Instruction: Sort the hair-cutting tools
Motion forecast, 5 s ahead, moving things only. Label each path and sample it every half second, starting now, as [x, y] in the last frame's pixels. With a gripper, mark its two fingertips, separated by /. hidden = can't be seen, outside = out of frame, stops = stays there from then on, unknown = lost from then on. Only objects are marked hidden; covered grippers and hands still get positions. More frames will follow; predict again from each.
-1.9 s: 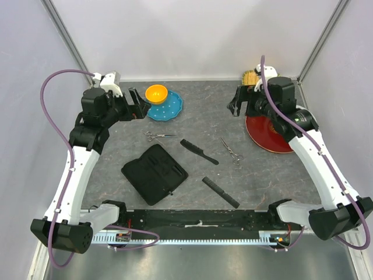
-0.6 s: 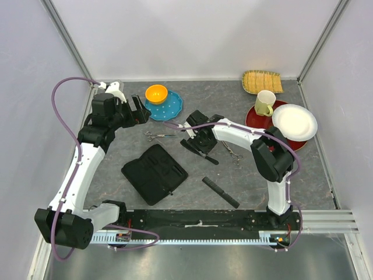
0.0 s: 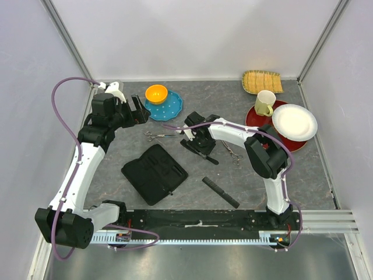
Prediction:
black comb with handle: [199, 152] [199, 152] [200, 152] [199, 153] [195, 148] [182, 145] [174, 146] [163, 141] [142, 126] [140, 128] [138, 123]
black zippered tool case: [154, 174] [154, 174] [154, 174] [154, 174] [154, 174] [154, 174] [154, 174] [154, 174] [155, 174] [159, 172] [174, 161]
robot's left gripper: [131, 116]/[149, 112] [132, 116]/[150, 112] [133, 117]/[150, 113] [137, 123]/[153, 119] [140, 130]/[155, 123] [154, 133]/[165, 126] [167, 132]/[167, 131] [161, 125]/[161, 125] [133, 111]/[133, 111] [134, 114]/[134, 114] [135, 115]/[135, 115]
robot's right gripper: [204, 158]/[208, 154] [204, 159]/[207, 156] [205, 158]/[206, 157] [205, 159]/[205, 158] [202, 155]/[202, 154] [186, 150]/[187, 149] [177, 152]/[177, 151] [175, 152]/[185, 145] [179, 170]/[186, 165] [187, 163]/[187, 163] [193, 140]/[200, 134]

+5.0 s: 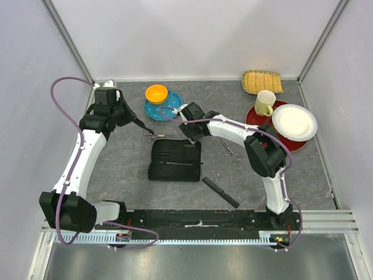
black comb with handle: [138, 122] [144, 145] [139, 153] [137, 156] [137, 156] [137, 156] [141, 163] [152, 181] [168, 183] stops
black zippered tool case: [175, 160] [175, 160] [178, 159] [183, 158] [183, 158] [183, 158] [184, 159] [187, 160] stops
robot's left gripper: [135, 115]/[135, 115] [137, 116]/[138, 115] [138, 125]/[144, 122] [129, 134]/[138, 129] [119, 144]/[127, 137] [119, 146]/[127, 138] [114, 147]/[122, 138] [112, 149]/[121, 139] [114, 149]/[122, 139] [116, 149]/[124, 139] [118, 150]/[126, 141]
robot's right gripper: [193, 140]/[201, 133] [188, 155]/[195, 152] [193, 162]/[198, 160] [192, 146]/[200, 143] [154, 140]/[158, 137] [146, 146]/[148, 144] [143, 146]/[145, 144] [154, 173]/[156, 169] [155, 173]/[162, 168] [159, 175]/[166, 171] [161, 180]/[165, 176]

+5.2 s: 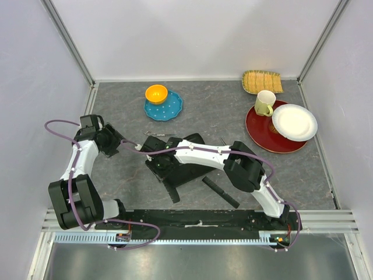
black zippered tool case: [189, 159] [193, 155] stops
robot's left gripper: [118, 150]/[126, 141] [118, 150]/[126, 140] [118, 149]/[126, 140] [119, 149]/[126, 139] [113, 151]/[121, 140] [105, 153]/[113, 141] [108, 151]/[115, 139] [116, 154]/[123, 142] [119, 155]/[125, 143] [118, 152]/[124, 140] [118, 151]/[124, 140]
robot's right gripper: [160, 181]/[163, 178] [170, 174]/[174, 171] [164, 171]/[171, 166] [161, 174]/[167, 170] [164, 173]/[168, 170] [166, 174]/[167, 173] [166, 173]/[167, 173] [167, 171]/[168, 171] [166, 173]/[171, 170] [167, 174]/[170, 172] [168, 173]/[169, 173]

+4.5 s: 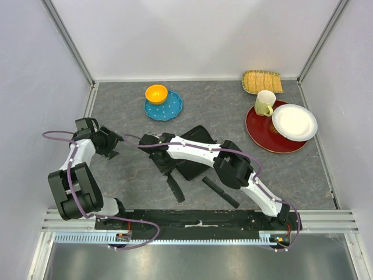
black comb with handle: [172, 181] [173, 181] [172, 181] [171, 178] [168, 172] [166, 166] [166, 158] [165, 141] [162, 99] [163, 83] [163, 75]
robot's left gripper: [118, 152]/[124, 140] [118, 151]/[124, 140] [121, 153]/[126, 141] [128, 156]/[133, 144] [144, 150]/[149, 140] [159, 148]/[164, 142] [164, 144]/[164, 144] [163, 122]/[163, 122] [154, 75]/[154, 75] [149, 63]/[149, 63] [149, 52]/[149, 52]
robot's right gripper: [168, 174]/[170, 172] [168, 173]/[169, 173] [168, 173]/[169, 172] [167, 169]/[168, 169] [166, 163]/[166, 163] [161, 155]/[162, 154] [160, 154]/[169, 150] [164, 144]/[177, 138] [164, 119]/[179, 121] [170, 88]/[179, 92] [171, 77]/[174, 79]

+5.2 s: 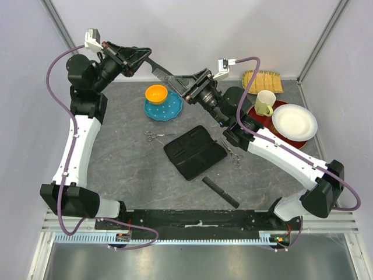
black comb with handle: [163, 73] [173, 77] [200, 95] [205, 106] [208, 113] [205, 130] [203, 154] [207, 159] [209, 160] [205, 160] [196, 159]
black zippered tool case: [195, 153] [195, 153] [195, 153] [195, 153] [195, 152] [192, 148] [190, 144] stops
robot's left gripper: [150, 49]/[150, 49] [155, 71]/[155, 59] [163, 142]/[168, 135] [165, 159]/[171, 155] [168, 152]/[168, 151] [166, 133]/[166, 133] [161, 130]/[170, 129] [172, 154]/[176, 153] [169, 161]/[173, 159] [164, 161]/[169, 159] [164, 162]/[168, 161]
robot's right gripper: [167, 77]/[169, 79] [176, 78]/[176, 78] [205, 102]/[205, 102] [209, 111]/[209, 111] [212, 115]/[212, 115] [209, 128]/[209, 128] [213, 156]/[213, 156] [219, 157]/[219, 157] [223, 159]/[223, 159] [217, 158]/[217, 158] [209, 157]/[209, 157]

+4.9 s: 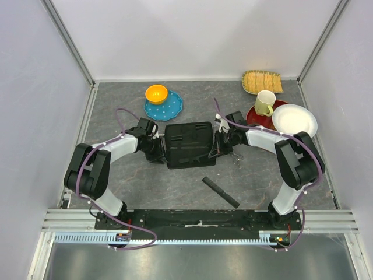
black comb with handle: [197, 159] [191, 160] stops
robot's right gripper: [210, 157]/[210, 157] [203, 158]/[203, 158] [201, 159]/[203, 159] [202, 157]/[210, 158] [209, 158]/[213, 159] [206, 159]/[213, 159] [208, 157]/[214, 157] stops

